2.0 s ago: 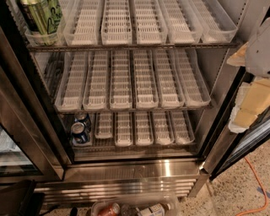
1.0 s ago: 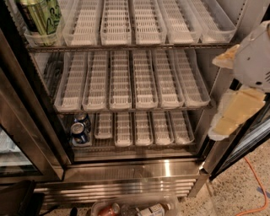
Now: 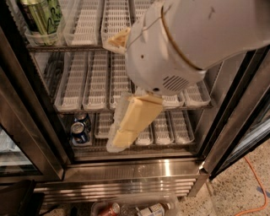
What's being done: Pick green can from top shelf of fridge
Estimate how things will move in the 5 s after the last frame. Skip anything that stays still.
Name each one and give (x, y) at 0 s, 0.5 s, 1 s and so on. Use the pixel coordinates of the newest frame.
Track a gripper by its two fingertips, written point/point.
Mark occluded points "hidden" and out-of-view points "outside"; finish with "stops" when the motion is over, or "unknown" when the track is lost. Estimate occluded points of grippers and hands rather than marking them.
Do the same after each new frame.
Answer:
gripper: (111, 150)/(104, 46) (111, 150)/(103, 45) (111, 149)/(103, 45) (100, 145)/(100, 40) (97, 143)/(98, 39) (97, 143)/(98, 39) (97, 143)/(98, 39) (97, 143)/(98, 39) (91, 142)/(97, 40) (84, 141)/(99, 49) (74, 131)/(106, 54)

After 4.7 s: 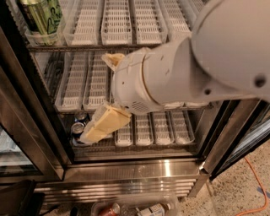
gripper: (82, 140)/(102, 57) (71, 126)/(107, 52) (58, 108)/(108, 39) (43, 92)/(104, 24) (29, 82)/(95, 16) (13, 69)/(84, 7) (3, 69)/(77, 14) (0, 74)/(75, 28) (2, 70)/(80, 35) (6, 62)/(85, 30) (8, 56)/(86, 25)

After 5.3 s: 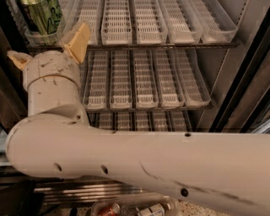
gripper: (8, 53)/(85, 22) (13, 47)/(83, 20) (21, 39)/(77, 19) (7, 42)/(69, 19) (0, 42)/(64, 18) (1, 39)/(63, 16) (3, 36)/(65, 15) (11, 33)/(64, 16) (14, 32)/(62, 16) (16, 21)/(53, 9) (18, 15)/(52, 3)

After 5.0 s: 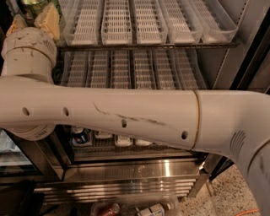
green soda can: (38, 20) (38, 20) (38, 20) (38, 20) (38, 20) (38, 20) (38, 20) (38, 20) (38, 19) (38, 14) hidden
gripper: (18, 15)/(52, 3) (19, 14)/(54, 2) (20, 13)/(55, 2) (20, 12)/(56, 2) (20, 12)/(56, 2) (20, 12)/(57, 1) (21, 11)/(55, 0) (21, 11)/(54, 0) (22, 11)/(53, 0) (20, 6)/(52, 0) (23, 4)/(56, 0)

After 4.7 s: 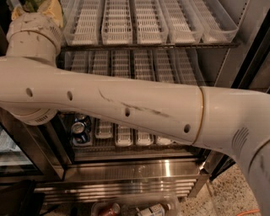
green soda can: (38, 12) hidden hidden hidden (62, 12) (55, 8) (60, 9) (72, 10) (78, 8) (79, 7) (90, 13)
gripper: (19, 5)/(52, 0) (24, 3)/(58, 0) (29, 1)/(64, 0) (35, 0)/(72, 0) (42, 0)/(82, 0) (35, 0)/(75, 0) (38, 0)/(80, 0) (49, 0)/(94, 0) (55, 0)/(100, 0) (56, 0)/(101, 0) (66, 4)/(112, 4)

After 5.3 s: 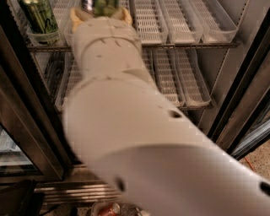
green soda can: (100, 19) (134, 43) (146, 53) (147, 58) (147, 71) (153, 83) (163, 89) (163, 90) (166, 92) (168, 92) (170, 92)
gripper: (76, 8)/(123, 8) (116, 35)/(153, 39) (130, 45)/(164, 51) (131, 49)/(162, 55) (133, 62)/(154, 62) (140, 73)/(160, 74) (152, 79)/(170, 81) (151, 82)/(169, 82) (153, 86)/(169, 82) (154, 88)/(169, 83) (155, 90)/(170, 84)

